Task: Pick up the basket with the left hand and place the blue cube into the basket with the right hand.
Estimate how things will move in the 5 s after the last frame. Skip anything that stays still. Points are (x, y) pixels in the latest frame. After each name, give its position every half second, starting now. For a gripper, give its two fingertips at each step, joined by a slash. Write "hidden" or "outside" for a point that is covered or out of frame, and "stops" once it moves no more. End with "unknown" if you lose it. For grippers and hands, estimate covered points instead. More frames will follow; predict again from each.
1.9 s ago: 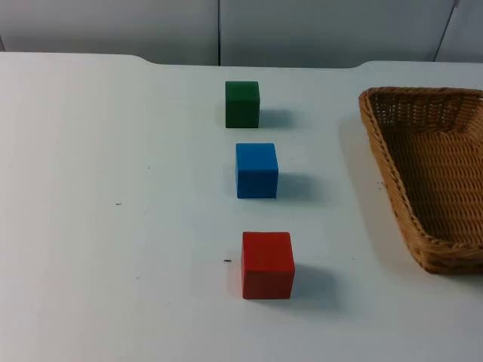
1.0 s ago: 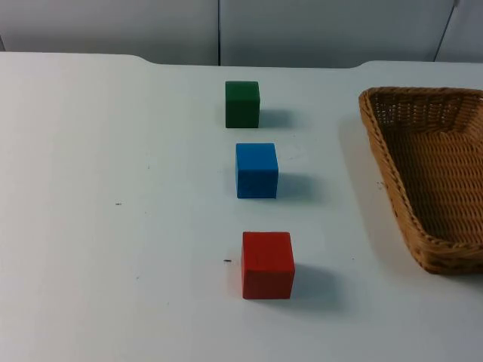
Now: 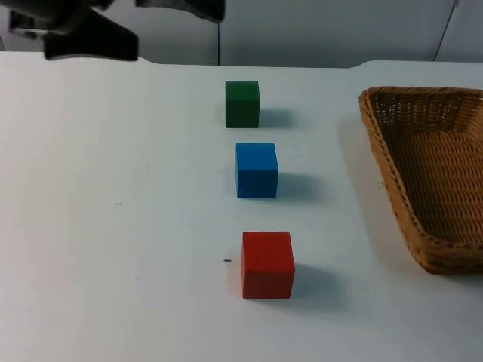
wicker basket: (445, 178) (445, 178) (445, 178) (445, 178) (445, 178) (445, 178) (449, 179) (430, 160) (395, 127) (360, 95) (285, 97)
robot's left gripper: (157, 52)/(225, 23) (274, 128)/(342, 112) (339, 159)/(412, 144) (373, 202)/(449, 190) (401, 222)/(479, 214) (405, 231)/outside (413, 226)/(470, 217) (437, 225)/(446, 223) (446, 174)/(456, 171) (322, 102)/(331, 98) (132, 120)/(140, 116)

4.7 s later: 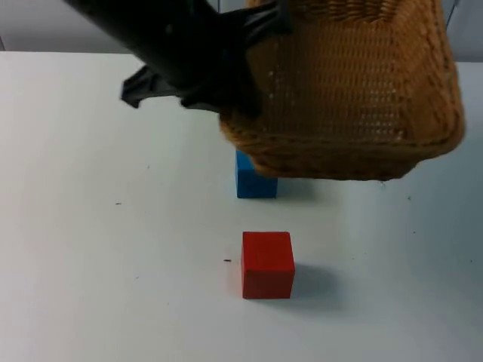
wicker basket: (346, 81) (244, 108) (142, 134) (76, 152) (64, 154) (59, 149) stops
robot's left gripper: (245, 110)/(253, 107) (57, 133)/(65, 129) outside outside outside stops
robot's right gripper: outside outside outside outside outside outside outside outside outside (235, 87)/(306, 91) (225, 154)/(290, 165)

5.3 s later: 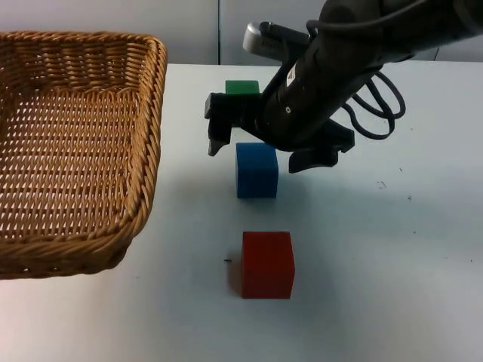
blue cube: (257, 170) (257, 170) (257, 170) (264, 169) (276, 127) hidden hidden (68, 23) (71, 69) (75, 129) (72, 125)
robot's right gripper: (219, 156)/(281, 169) (226, 161)/(284, 169) (231, 165)/(283, 172) (242, 174)/(275, 177) (252, 133)/(286, 133) outside outside outside (29, 88)/(72, 72) (46, 145)/(83, 125) (21, 144)/(89, 105)

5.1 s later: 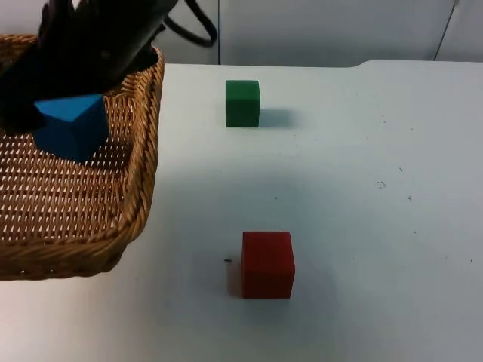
wicker basket: (57, 155) (54, 153) (45, 137) (52, 158) (58, 178) (63, 194) stops
blue cube: (71, 124) (64, 120) (53, 106) (62, 129) (71, 151) (78, 169) stops
robot's right gripper: (12, 118)/(84, 80) outside outside outside outside outside outside outside outside outside outside

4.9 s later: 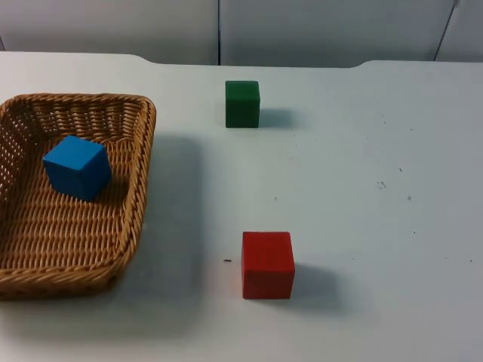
robot's right gripper: outside outside (410, 13)/outside outside outside stops

